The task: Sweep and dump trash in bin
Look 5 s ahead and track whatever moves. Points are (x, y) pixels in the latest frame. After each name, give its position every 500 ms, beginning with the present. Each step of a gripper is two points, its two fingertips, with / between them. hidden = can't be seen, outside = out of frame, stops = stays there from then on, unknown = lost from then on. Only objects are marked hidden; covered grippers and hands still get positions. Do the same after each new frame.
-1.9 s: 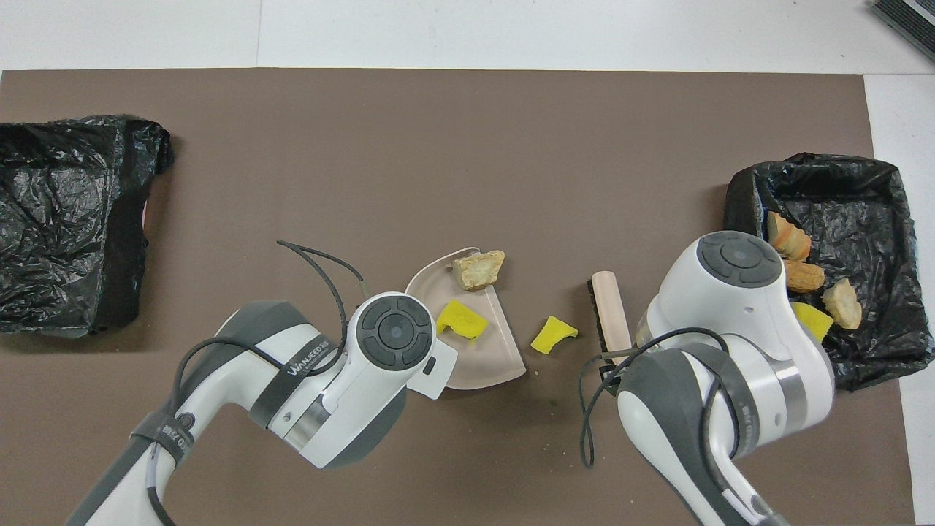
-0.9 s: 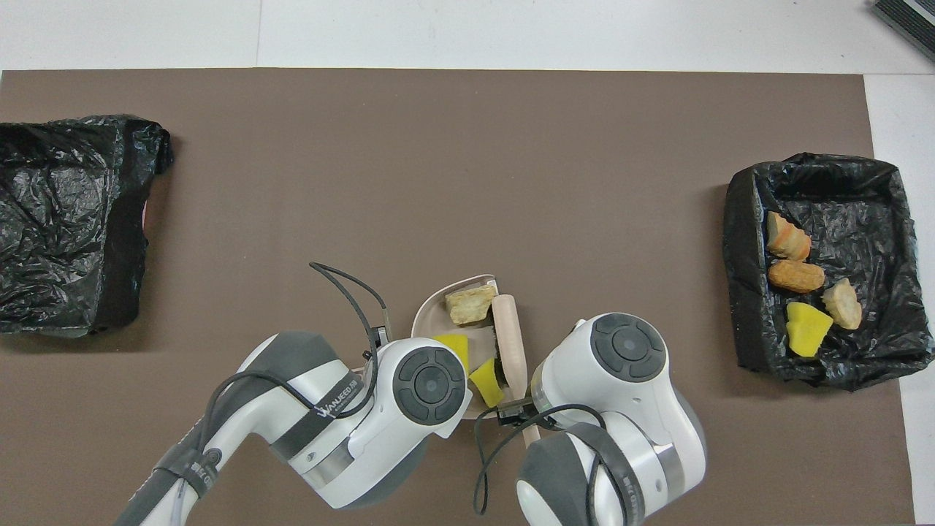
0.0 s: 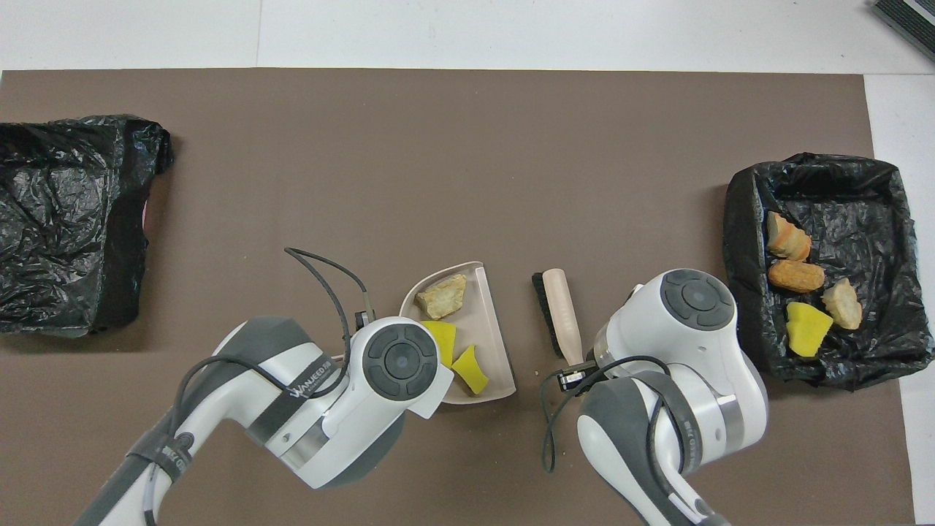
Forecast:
beige dustpan: (441, 340) (386, 295) (283, 257) (143, 232) (36, 201) (7, 202) (3, 212) hidden hidden hidden hidden
beige hand brush: (573, 359) (561, 362) (483, 390) (440, 415) stops
tan bread chunk: (441, 295) (385, 251) (285, 214) (154, 185) (34, 150) (1, 143) hidden (49, 159) (42, 156) (42, 156) hidden
yellow sponge piece: (438, 342) (383, 301) (284, 266) (150, 243) (38, 212) hidden hidden hidden hidden (13, 231) hidden
yellow sponge piece: (469, 370) (417, 325) (319, 291) (185, 274) (55, 248) (1, 245) hidden hidden hidden (15, 272) hidden
robot's left gripper: (370, 366)/(366, 347) (315, 326)/(310, 307) (205, 292)/(199, 272) (43, 266)/(37, 244) outside outside outside outside outside outside outside
robot's right gripper: (592, 385)/(578, 388) (577, 386)/(562, 388) (493, 426)/(477, 428) (449, 446)/(434, 447) (467, 418)/(411, 419) (575, 351)/(507, 357) (680, 298)/(612, 312) (797, 266)/(730, 286) (892, 268)/(821, 284) (877, 268)/(798, 273) (876, 267)/(797, 272)

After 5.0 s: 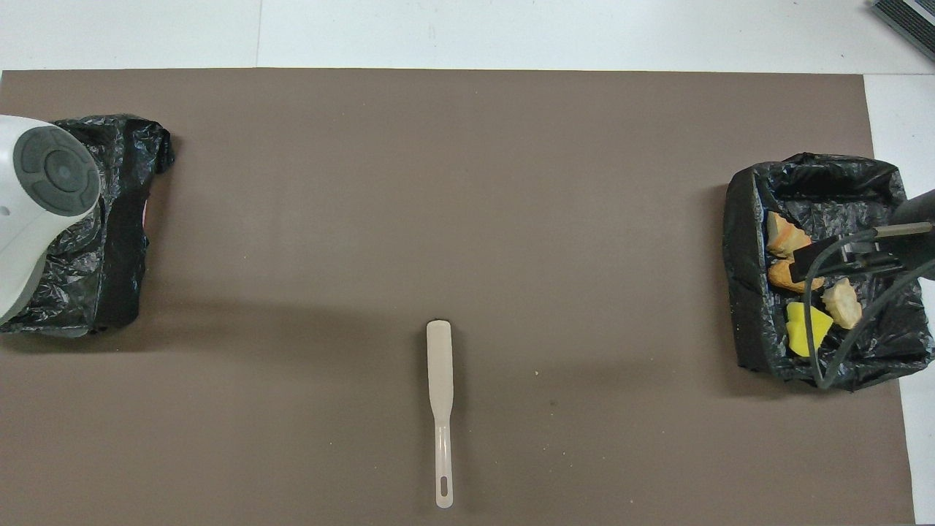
beige dustpan: hidden (88, 231) (225, 230) (326, 216) (377, 208) (413, 198) (444, 187) (452, 190) stops
robot's left gripper: outside outside (129, 270)/(120, 248) (279, 285)/(262, 273) (368, 285)/(348, 281) (411, 253)/(392, 253) (453, 243)/(435, 242) (460, 248)/(442, 248) (464, 250)/(438, 249) (471, 243)/(423, 242) (408, 233)/(347, 232)

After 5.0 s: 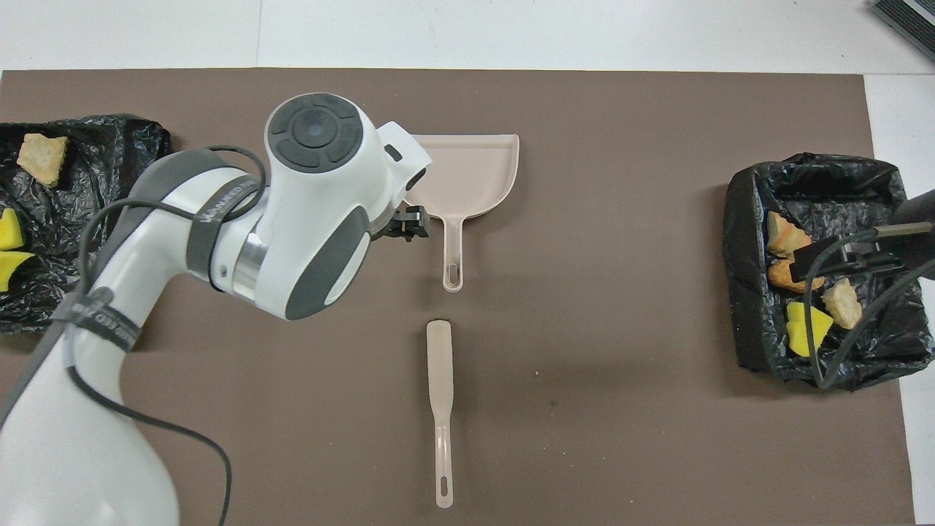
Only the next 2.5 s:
robot's left gripper: (405, 233)/(344, 232) (295, 246)/(223, 242) (219, 245)/(141, 240) (100, 238)/(10, 228) (92, 236)/(1, 223) (89, 252)/outside

